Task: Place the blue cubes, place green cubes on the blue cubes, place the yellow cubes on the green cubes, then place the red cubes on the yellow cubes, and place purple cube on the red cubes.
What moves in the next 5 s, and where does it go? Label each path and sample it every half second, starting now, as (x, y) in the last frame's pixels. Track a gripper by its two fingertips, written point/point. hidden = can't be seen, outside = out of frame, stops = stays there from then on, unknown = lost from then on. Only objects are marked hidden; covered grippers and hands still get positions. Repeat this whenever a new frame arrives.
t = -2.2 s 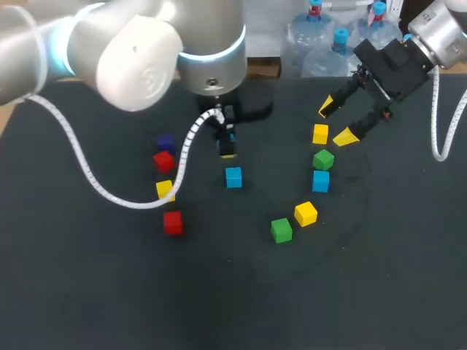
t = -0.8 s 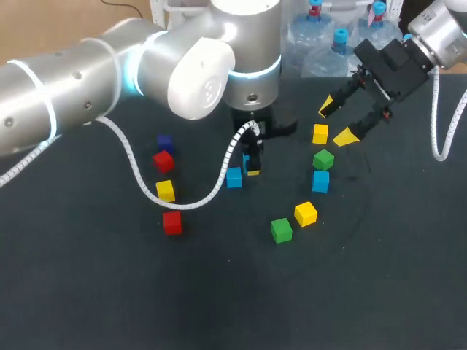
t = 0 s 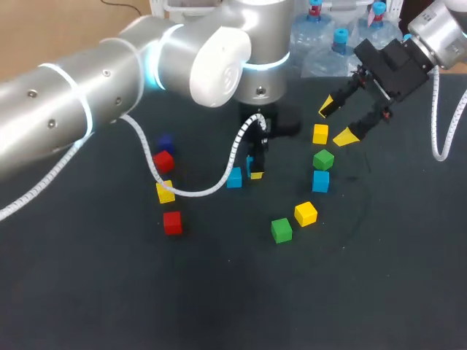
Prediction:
blue cube: (255, 166) (260, 168) (259, 175) (257, 179) stops
robot's left gripper: (255, 166)/(256, 176) (260, 168)/(262, 177) (258, 174)/(260, 184) (257, 177)/(259, 188) (258, 176)/(260, 187) (257, 171)/(261, 192) (249, 151)/(256, 182) (215, 134)/(222, 165) (188, 137)/(191, 169) (177, 137)/(180, 168) (170, 137)/(173, 170)

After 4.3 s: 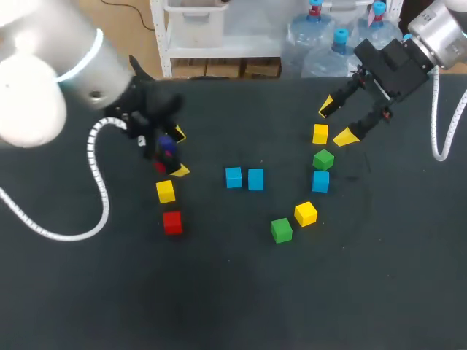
robot's left gripper: (181, 140)/(185, 172) (171, 137)/(174, 169) stops
robot's right gripper: (335, 142)/(322, 116) (335, 142)/(322, 116) (336, 143)/(322, 116) (314, 164)/(299, 142) (328, 171)/(317, 149) (314, 169)/(306, 144) (319, 160)/(309, 134) (319, 169)/(312, 141) (326, 173)/(319, 147) (326, 172)/(320, 146) (323, 167)/(318, 141)

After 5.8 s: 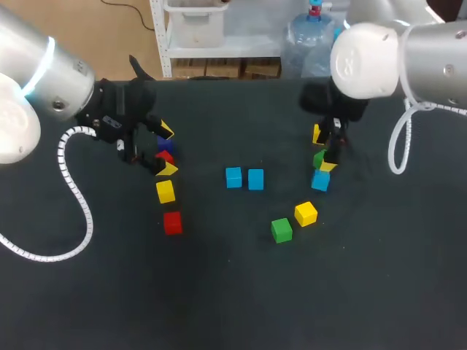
robot's right gripper: (325, 169)/(321, 144) (329, 175)/(323, 150) (317, 179)/(320, 152) (323, 184)/(326, 156) (318, 191)/(318, 162) (322, 191)/(322, 162) (323, 194)/(323, 167) (323, 195)/(322, 167) (322, 198)/(321, 169) (322, 192)/(322, 175) (322, 191)/(322, 175)

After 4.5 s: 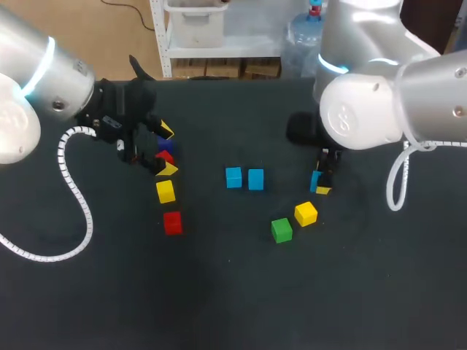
blue cube: (319, 182) (319, 182) (318, 181) (312, 174) (306, 166) (286, 173) (279, 175) (280, 177) (278, 179) stops
robot's right gripper: (322, 192)/(322, 175) (322, 191)/(322, 175) (321, 198)/(319, 169) (320, 189)/(319, 178) (307, 174)/(306, 163) (285, 185)/(283, 174) (280, 183)/(278, 173) stops

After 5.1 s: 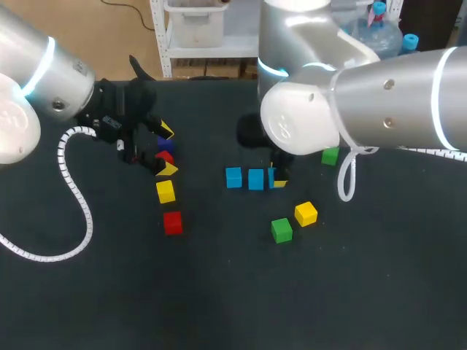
robot's right gripper: (279, 185)/(277, 174) (279, 184)/(277, 174) (280, 184)/(278, 174) (279, 182)/(277, 172) (279, 183)/(277, 173) (281, 189)/(277, 167) (300, 168)/(297, 140) (332, 161)/(333, 134) (332, 162)/(334, 137) (329, 166)/(331, 143) (331, 166)/(332, 148)

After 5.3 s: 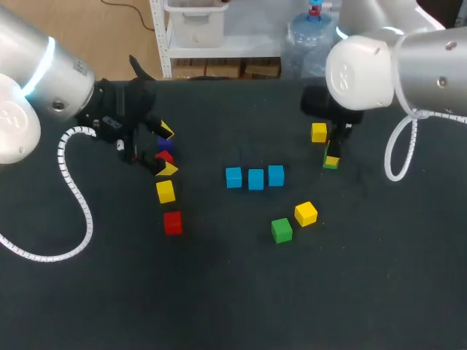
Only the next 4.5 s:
green cube: (331, 158) (325, 155) (294, 160) (275, 166) (270, 168) stops
robot's right gripper: (331, 163)/(332, 154) (324, 160)/(323, 151) (293, 165)/(291, 155) (273, 171)/(269, 161) (271, 172)/(268, 162) stops

